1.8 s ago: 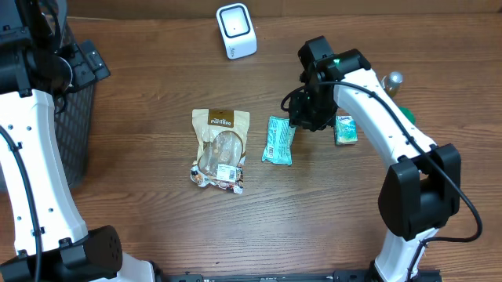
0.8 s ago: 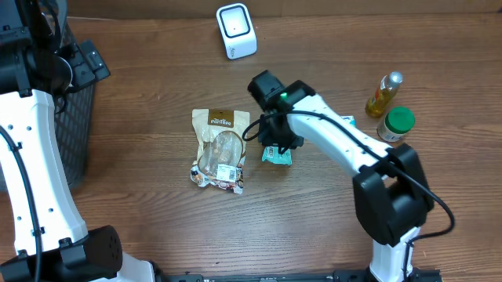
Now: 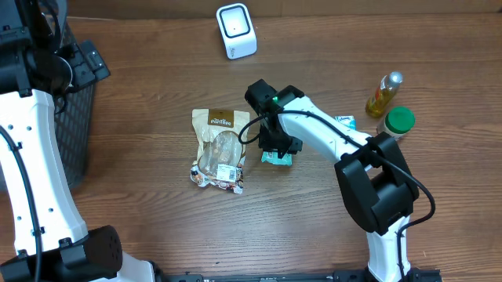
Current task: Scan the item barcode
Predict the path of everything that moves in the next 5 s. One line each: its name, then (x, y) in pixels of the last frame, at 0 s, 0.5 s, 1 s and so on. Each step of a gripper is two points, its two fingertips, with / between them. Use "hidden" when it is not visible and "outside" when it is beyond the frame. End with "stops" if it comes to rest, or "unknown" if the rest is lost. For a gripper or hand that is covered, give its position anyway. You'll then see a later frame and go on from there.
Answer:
robot's right gripper: (275, 149)/(288, 151) (271, 144)/(291, 146) (275, 153)/(286, 154) (273, 156)/(284, 157) (268, 155)/(286, 157) (265, 156)/(279, 157) (266, 159)/(277, 160) (257, 159)/(280, 161) (254, 120)/(287, 121) (269, 122)/(302, 125) (276, 145)/(311, 150)

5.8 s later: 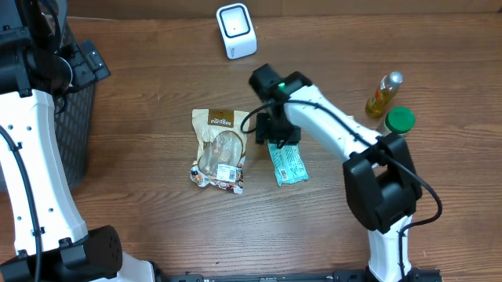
beige and brown snack pouch: (220, 150) (220, 150) (220, 150) (205, 145) stops
robot's left gripper: (54, 92)/(98, 68) (54, 92)/(98, 68) (54, 92)/(98, 68) (54, 92)/(98, 68) (54, 92)/(98, 68) (54, 92)/(98, 68) (54, 92)/(98, 68) (54, 92)/(98, 68) (54, 92)/(98, 68) (53, 88)/(97, 64) (117, 95)/(155, 75)
robot's right gripper: (263, 142)/(283, 144) (248, 154)/(251, 154) (236, 156)/(236, 156) (222, 146)/(224, 146) (260, 132)/(268, 132) (313, 151)/(321, 153) (297, 178)/(305, 180) (263, 181)/(272, 181) (275, 154)/(283, 156) (295, 143)/(313, 147) (292, 137)/(317, 143)

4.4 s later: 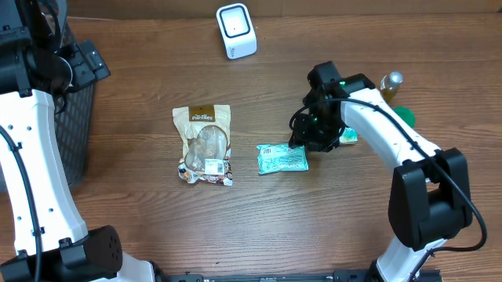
robot's left gripper: (54, 90)/(98, 66) (93, 93)/(132, 70) (195, 102)/(223, 96) (250, 128)/(250, 128) (261, 140)/(261, 140) (262, 148)/(262, 148) (261, 149)/(261, 149) (260, 148)/(260, 148) stops
robot's right gripper: (293, 145)/(309, 149) (292, 137)/(317, 143) (301, 138)/(326, 144) (305, 142)/(328, 150) (300, 157)/(320, 165) (296, 156)/(313, 165) (292, 157)/(304, 165) (290, 152)/(297, 157) (287, 150)/(293, 154) stops

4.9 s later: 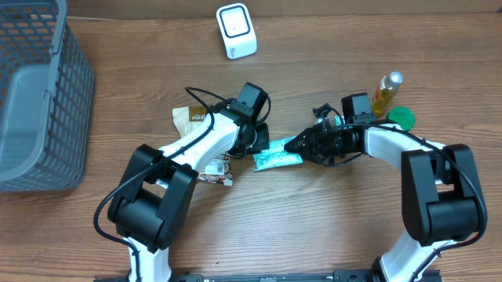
teal wipes packet: (277, 154) (274, 154) (274, 154) (271, 155) (267, 154) (271, 146) (275, 146) (265, 164) (250, 190) stops
robot's left gripper: (257, 147)/(258, 147) (255, 146)/(256, 146) (255, 146)/(256, 146) (247, 135)/(249, 135) (190, 102)/(199, 99) (141, 113)/(175, 97) stops
robot's right gripper: (286, 149)/(291, 153) (283, 153)/(285, 154) (284, 154)/(285, 154) (282, 155)/(282, 155) (280, 153)/(280, 153) (285, 141)/(285, 141) (291, 145)/(291, 144) (290, 146)/(290, 146) (296, 149)/(302, 146) (263, 176)/(274, 168) (232, 207)/(246, 193)

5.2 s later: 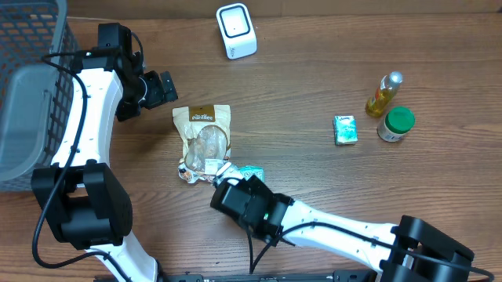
teal wipes packet: (250, 190) (250, 190) (250, 190) (250, 190) (247, 189) (245, 189) (243, 189) (243, 188) (244, 187) (245, 186) (267, 156)
robot's right gripper: (235, 201)/(252, 187) (249, 206)/(267, 190) (247, 195)/(266, 185) (232, 186)/(266, 182) (236, 197)/(265, 196) (251, 181)/(260, 182) (254, 176)/(254, 176) (263, 156)/(271, 157) (240, 176)/(247, 175) (242, 203)/(245, 203) (257, 173)/(272, 170)

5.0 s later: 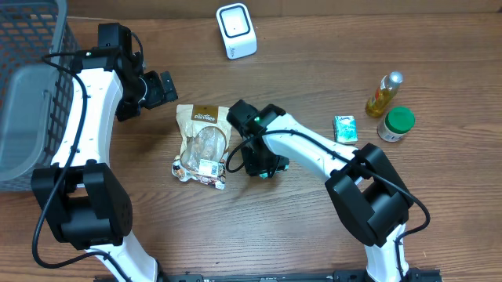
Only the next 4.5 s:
teal wipes packet: (267, 156) (265, 153) (267, 154) (269, 154) (271, 155) (282, 136) (292, 116) (296, 108) (291, 110) (284, 75)
robot's right gripper: (257, 173)/(272, 170) (249, 153)/(276, 146) (255, 157)/(284, 149) (258, 156)/(281, 150) (267, 159)/(281, 155) (277, 126)/(287, 127) (294, 116)/(294, 118) (294, 109)/(292, 111) (287, 109)/(292, 108) (270, 89)/(283, 86)

